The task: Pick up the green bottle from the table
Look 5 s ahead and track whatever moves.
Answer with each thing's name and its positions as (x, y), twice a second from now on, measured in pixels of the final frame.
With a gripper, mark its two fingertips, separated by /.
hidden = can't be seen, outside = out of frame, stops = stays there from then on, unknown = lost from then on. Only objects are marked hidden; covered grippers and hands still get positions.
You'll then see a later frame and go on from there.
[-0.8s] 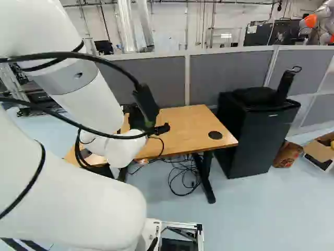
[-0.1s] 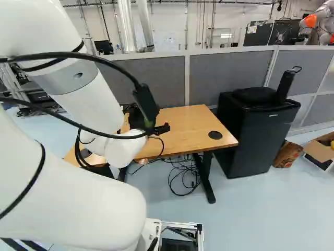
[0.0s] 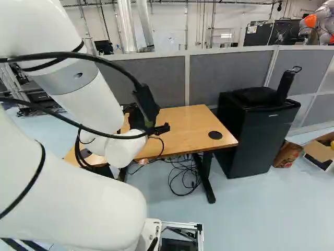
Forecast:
black robot gripper: (137, 126)/(167, 123) (137, 126)/(167, 123) (140, 122)/(168, 119) (139, 117)/(165, 115) (138, 113)/(161, 110) (137, 110)/(159, 108) (137, 111)/(158, 108) (140, 111)/(156, 109) (143, 111)/(153, 110) (143, 110)/(152, 109) (143, 108)/(152, 107)

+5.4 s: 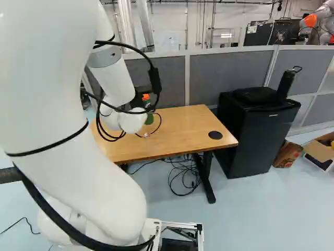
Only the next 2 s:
green bottle with orange cap: (148, 110) (147, 110) (145, 110) (148, 116) (151, 123)
black robot gripper: (142, 107)/(152, 106) (141, 107)/(152, 106) (140, 107)/(151, 106) (142, 113)/(154, 111) (145, 120)/(157, 118)

